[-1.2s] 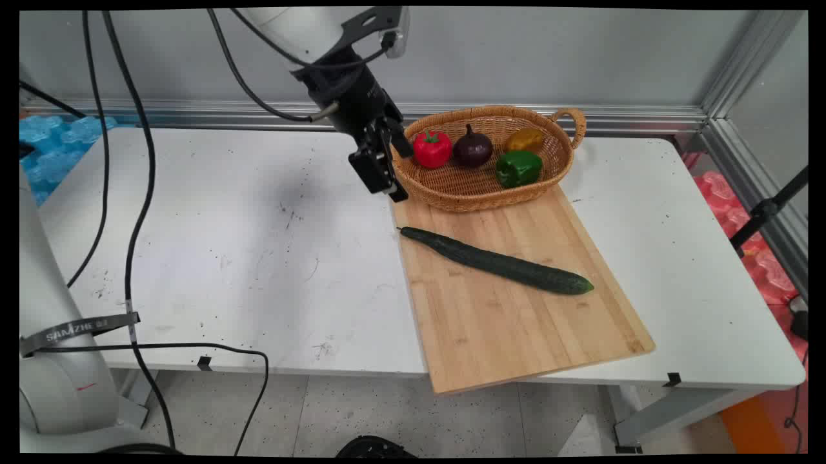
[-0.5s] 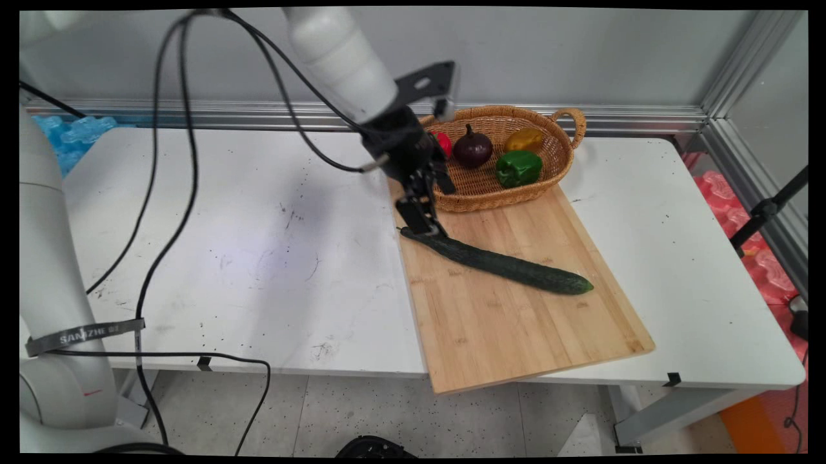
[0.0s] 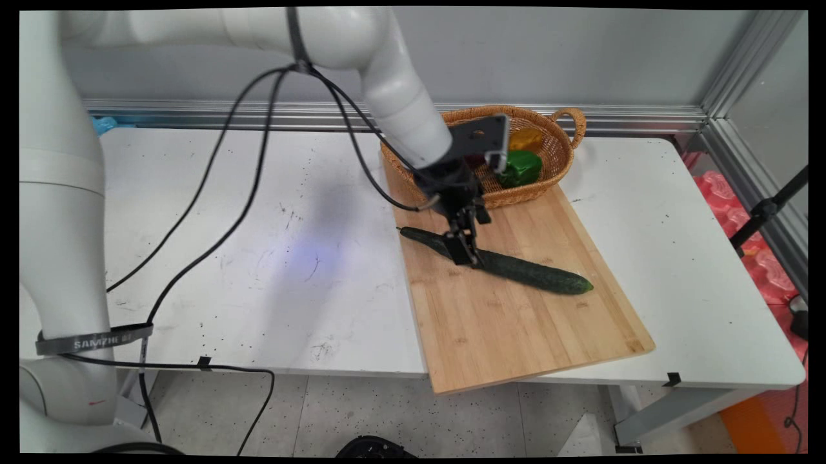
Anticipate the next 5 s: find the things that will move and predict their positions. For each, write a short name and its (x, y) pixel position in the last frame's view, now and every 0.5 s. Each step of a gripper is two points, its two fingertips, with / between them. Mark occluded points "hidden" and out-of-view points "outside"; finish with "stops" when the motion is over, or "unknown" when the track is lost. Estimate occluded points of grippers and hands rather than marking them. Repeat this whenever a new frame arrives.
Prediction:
long green cucumber: (503, 266) (504, 266) (505, 266) (509, 247) (506, 209) (503, 173) (494, 151) (485, 129) (492, 123) (502, 123) (503, 131)
black robot gripper: (469, 263)/(485, 220) (481, 267)/(493, 236) (494, 271)/(501, 252) (501, 252)/(507, 235) (502, 216)/(506, 197) (503, 180)/(506, 160) (501, 155)/(500, 138) (499, 130)/(494, 116) (508, 123)/(502, 110) (519, 123)/(512, 110) (519, 131)/(511, 118)

